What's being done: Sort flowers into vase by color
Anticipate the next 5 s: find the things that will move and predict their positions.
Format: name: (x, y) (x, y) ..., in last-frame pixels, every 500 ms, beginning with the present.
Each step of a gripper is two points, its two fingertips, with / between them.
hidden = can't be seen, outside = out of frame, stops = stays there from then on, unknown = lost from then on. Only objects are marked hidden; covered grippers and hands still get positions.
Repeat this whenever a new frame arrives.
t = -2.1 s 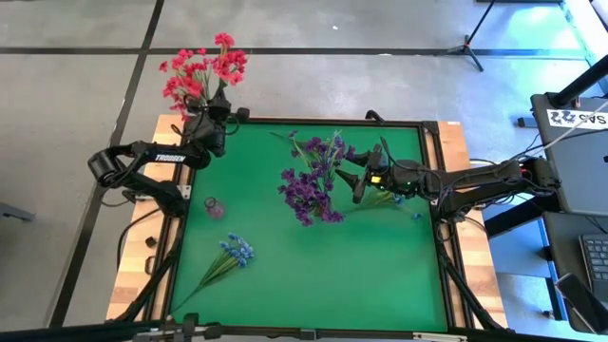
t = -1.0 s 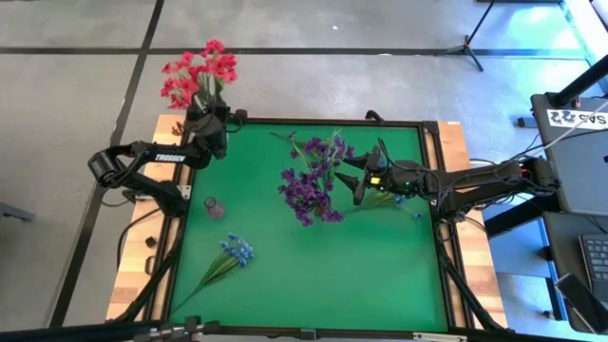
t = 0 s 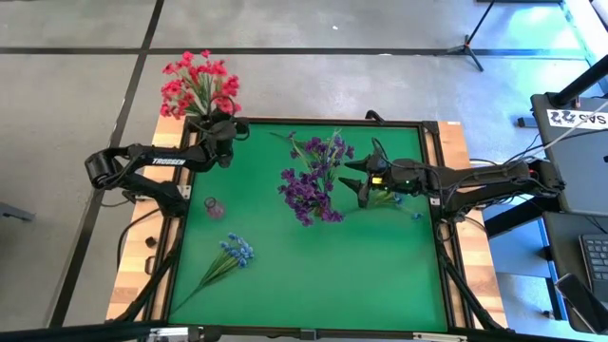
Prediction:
robot's left gripper: (212, 105)/(221, 105) (211, 106)/(222, 107) (206, 107)/(217, 108) (200, 104)/(212, 105) (197, 110)/(209, 111) (202, 120)/(213, 121) (211, 133)/(221, 134) (234, 159)/(240, 165) (247, 171)/(252, 178) (253, 165)/(259, 172) (252, 157)/(257, 164)
robot's right gripper: (339, 178)/(345, 165) (339, 178)/(345, 165) (340, 179)/(346, 166) (340, 180)/(346, 167) (340, 180)/(346, 168) (340, 180)/(347, 168) (341, 182)/(347, 170) (347, 178)/(355, 167) (366, 179)/(377, 172) (373, 195)/(387, 201) (373, 193)/(381, 205)

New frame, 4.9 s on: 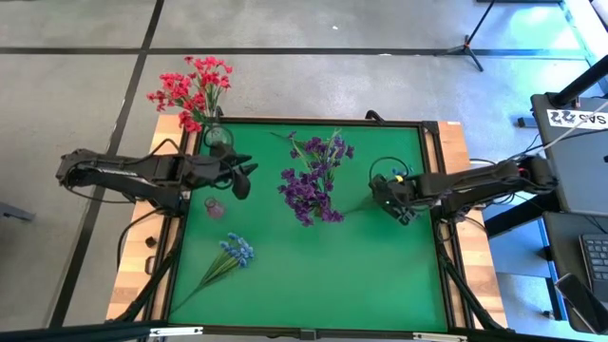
large blue flower bouquet: (388, 197) (386, 191) (392, 169) (373, 155) (343, 160) (292, 174) (286, 172) (281, 170) (253, 162) (219, 154) (213, 150)
robot's left gripper: (252, 158)/(257, 165) (254, 161)/(259, 168) (254, 177)/(253, 186) (244, 164)/(239, 170) (270, 180)/(264, 190) (271, 193)/(263, 207) (281, 194)/(276, 209) (286, 192)/(283, 206) (285, 194)/(285, 194) (232, 169)/(232, 169) (220, 164)/(220, 164)
robot's right gripper: (374, 197)/(383, 208) (376, 192)/(379, 196) (389, 179)/(389, 179) (387, 155)/(387, 155) (338, 179)/(338, 179) (291, 194)/(291, 193) (281, 186)/(281, 186) (277, 189)/(277, 188) (276, 194)/(279, 185) (299, 195)/(305, 177) (307, 185)/(316, 169)

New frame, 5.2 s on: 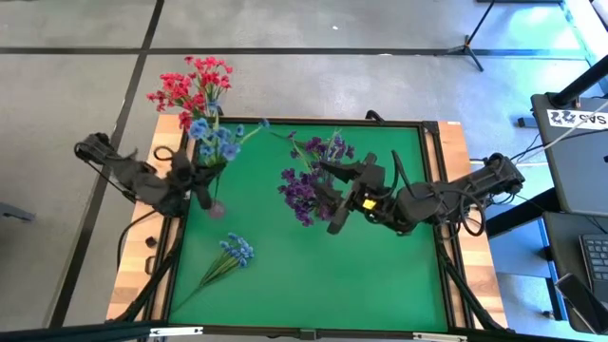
large blue flower bouquet: (218, 149) (217, 151) (206, 157) (197, 173) (192, 180) (183, 170) (169, 155) (175, 159) (188, 168) (199, 176) (204, 172)
robot's left gripper: (226, 165)/(226, 166) (223, 164)/(223, 164) (216, 173)/(216, 173) (208, 198)/(208, 199) (206, 193)/(206, 193) (226, 214)/(226, 214) (201, 174)/(201, 174) (203, 173)/(202, 174) (207, 183)/(207, 183) (216, 190)/(216, 190) (217, 187)/(217, 187)
robot's right gripper: (309, 177)/(319, 162) (323, 155)/(336, 144) (327, 150)/(341, 140) (327, 150)/(341, 141) (326, 155)/(340, 144) (324, 156)/(338, 144) (341, 173)/(356, 159) (350, 170)/(366, 158) (353, 164)/(370, 154) stops

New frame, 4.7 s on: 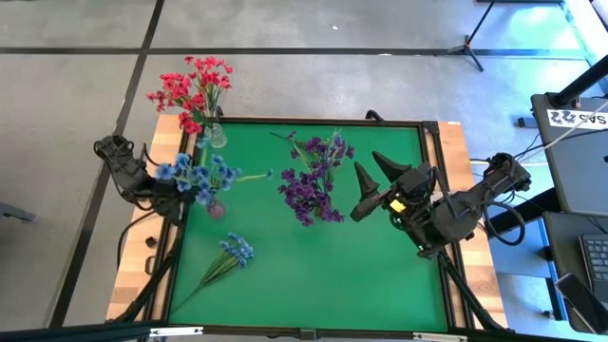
large blue flower bouquet: (202, 179) (205, 168) (190, 162) (176, 163) (180, 166) (190, 170) (214, 163) (233, 159) (237, 155) (250, 131) (252, 126)
robot's left gripper: (217, 191)/(217, 191) (217, 185)/(217, 186) (207, 178)/(206, 178) (205, 176)/(204, 178) (203, 185)/(203, 185) (213, 191)/(213, 192) (264, 177)/(264, 178) (265, 172)/(265, 173) (262, 178)/(259, 186) (264, 173)/(261, 186) (270, 165)/(268, 174)
robot's right gripper: (356, 163)/(372, 153) (355, 163)/(372, 153) (336, 175)/(349, 161) (315, 195)/(325, 177) (311, 212)/(319, 193) (276, 208)/(283, 189) (270, 205)/(276, 186) (271, 198)/(272, 194) (270, 196)/(270, 196) (268, 184)/(268, 183) (267, 178)/(267, 178)

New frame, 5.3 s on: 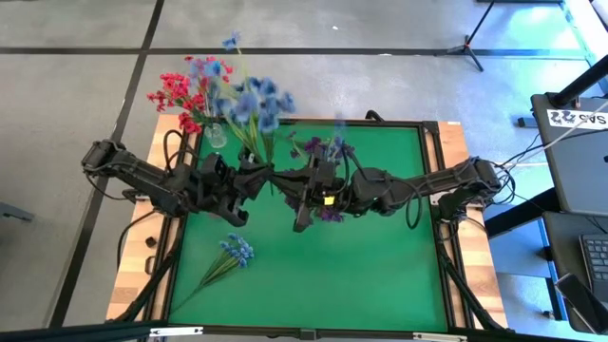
large blue flower bouquet: (252, 116) (236, 138) (220, 160) (213, 179) (196, 161) (241, 155) (280, 154) (295, 168) (303, 196) (307, 236) (322, 274)
robot's left gripper: (274, 167)/(274, 169) (241, 176)/(241, 178) (211, 184)/(211, 185) (220, 193)/(220, 194) (203, 187)/(203, 187) (243, 195)/(243, 196) (276, 198)/(276, 199) (287, 198)/(287, 202) (262, 202)/(260, 212) (266, 205)/(264, 215) (268, 222)/(266, 233)
robot's right gripper: (267, 177)/(268, 176) (270, 191)/(274, 178) (276, 197)/(283, 181) (284, 200)/(292, 187) (272, 186)/(278, 172) (268, 189)/(271, 170) (276, 196)/(275, 175) (276, 193)/(276, 192) (308, 218)/(308, 217) (327, 268)/(327, 267) (341, 293)/(341, 292)

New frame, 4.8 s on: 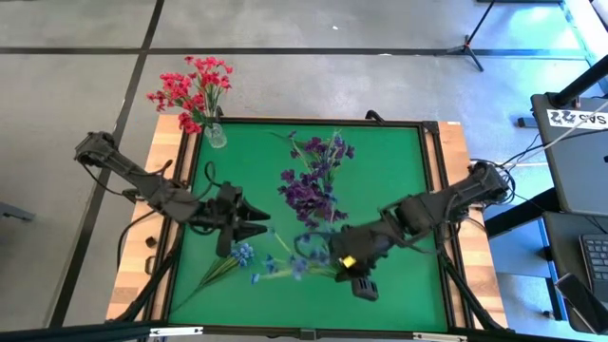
large blue flower bouquet: (309, 262) (343, 292) (331, 290) (309, 279) (300, 274) (294, 269) (282, 260) (240, 238) (195, 207) (177, 184) (168, 174)
robot's left gripper: (270, 219)/(268, 229) (269, 249)/(266, 261) (287, 287)/(285, 298) (298, 277)/(298, 288) (302, 267)/(303, 278) (304, 266)/(305, 277) (305, 268)/(305, 271) (291, 264)/(291, 265) (216, 217)/(216, 218) (199, 184)/(199, 184) (192, 182)/(192, 182)
robot's right gripper: (339, 282)/(339, 281) (365, 313)/(365, 313) (363, 313)/(363, 313) (336, 296)/(336, 296) (324, 286)/(324, 286) (315, 281)/(315, 281) (309, 281)/(309, 280) (313, 293)/(316, 279) (333, 286)/(338, 270) (329, 282)/(336, 267) (327, 280)/(335, 267)

